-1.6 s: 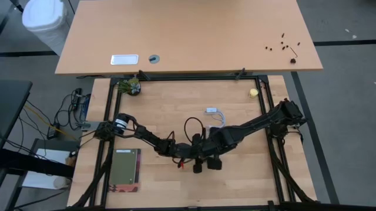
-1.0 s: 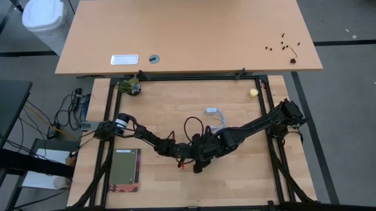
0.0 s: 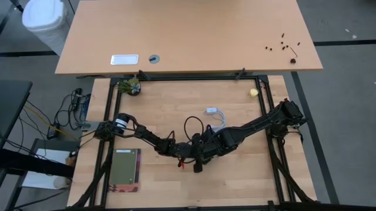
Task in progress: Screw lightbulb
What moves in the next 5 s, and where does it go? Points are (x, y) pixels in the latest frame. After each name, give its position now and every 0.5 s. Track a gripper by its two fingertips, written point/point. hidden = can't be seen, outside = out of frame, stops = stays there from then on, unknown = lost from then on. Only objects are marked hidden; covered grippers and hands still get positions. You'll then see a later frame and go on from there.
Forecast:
robot's right gripper: (207, 152)/(215, 146) (209, 157)/(210, 146) (217, 154)/(207, 149) (215, 154)/(205, 146) (207, 161)/(209, 145) (214, 155)/(210, 140) (218, 135)/(209, 128) (227, 146)/(222, 136) (229, 160)/(231, 149) (214, 156)/(217, 146) (211, 154)/(213, 143)

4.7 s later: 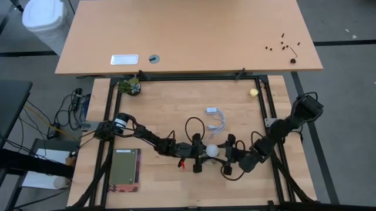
white light bulb: (212, 151) (212, 151) (212, 151) (212, 151) (209, 148) (209, 147) (208, 148) (207, 149) (207, 148) (207, 146) (224, 139)
robot's left gripper: (212, 150)/(213, 158) (212, 150)/(212, 158) (212, 152)/(212, 159) (212, 152)/(212, 159) (211, 151)/(212, 159) (211, 151)/(212, 159) (211, 151)/(212, 158) (211, 151)/(212, 158) (211, 148)/(212, 157) (209, 145)/(210, 156) (194, 139)/(195, 150)
robot's right gripper: (212, 156)/(214, 146) (214, 152)/(216, 141) (219, 157)/(221, 146) (210, 158)/(212, 147) (219, 152)/(222, 142) (220, 156)/(223, 147) (210, 156)/(212, 147) (206, 156)/(207, 147) (206, 153)/(207, 147) (206, 151)/(207, 144) (223, 145)/(225, 139)

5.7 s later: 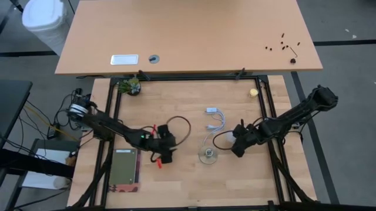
white light bulb: (233, 138) (234, 139) (230, 144) (234, 160) (244, 170) (257, 168) (263, 163) stops
robot's left gripper: (177, 139)/(179, 149) (161, 134)/(163, 141) (157, 137)/(157, 137) (153, 136)/(153, 136) (152, 137)/(152, 137) (152, 139)/(152, 139) (153, 133)/(153, 134) (153, 132)/(153, 133) (153, 132)/(153, 132) (149, 128)/(149, 128) (148, 126)/(148, 126)
robot's right gripper: (235, 145)/(237, 141) (235, 146)/(240, 139) (234, 145)/(238, 138) (227, 144)/(229, 135) (231, 161)/(230, 153) (234, 167)/(231, 159) (234, 156)/(232, 151) (234, 155)/(233, 150) (238, 152)/(236, 146) (239, 140)/(238, 135) (233, 127)/(233, 122)

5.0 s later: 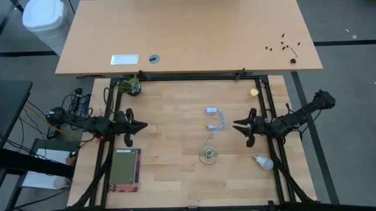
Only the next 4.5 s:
robot's left gripper: (148, 126)/(148, 126) (147, 119)/(147, 119) stops
robot's right gripper: (233, 127)/(233, 122) (235, 114)/(236, 110) (237, 109)/(239, 105) stops

